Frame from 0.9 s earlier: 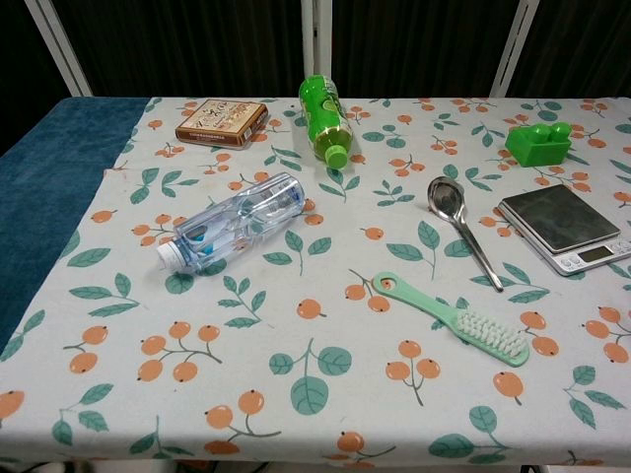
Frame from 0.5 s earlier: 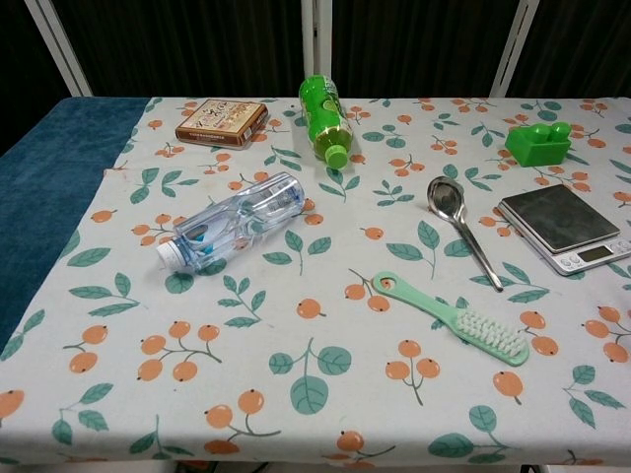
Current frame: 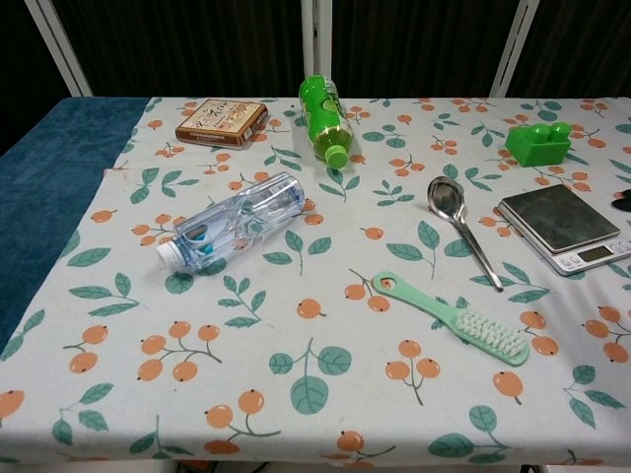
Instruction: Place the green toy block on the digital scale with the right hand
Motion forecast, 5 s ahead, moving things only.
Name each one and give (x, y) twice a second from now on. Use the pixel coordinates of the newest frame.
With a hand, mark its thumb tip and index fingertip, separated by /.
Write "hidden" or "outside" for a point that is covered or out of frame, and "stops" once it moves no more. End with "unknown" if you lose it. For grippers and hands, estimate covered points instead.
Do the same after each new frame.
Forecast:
green toy block: (538, 145) (538, 145) (538, 145) (538, 145) (538, 145) (538, 145) (538, 145) (538, 145) (538, 145) (538, 141) (527, 115)
right robot hand: (629, 266)/(612, 204) (629, 315)/(551, 240) (629, 318)/(558, 255) (629, 320)/(562, 264) (629, 283)/(570, 225) (629, 225)/(583, 166) (598, 145)/(577, 66) (574, 154)/(554, 87) (548, 170)/(523, 111) (551, 160)/(523, 119) (537, 137)/(501, 91)

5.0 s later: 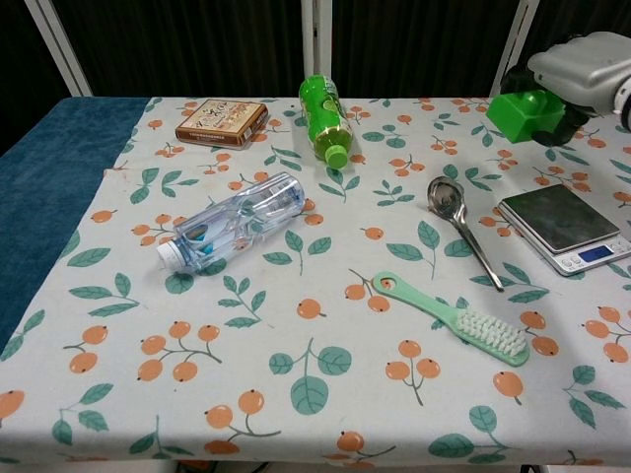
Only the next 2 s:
green toy block: (527, 115) (602, 191) (591, 204) (585, 212) (585, 212)
right robot hand: (537, 137)/(501, 91) (629, 217)/(577, 169) (612, 227)/(553, 154) (601, 234)/(539, 146) outside

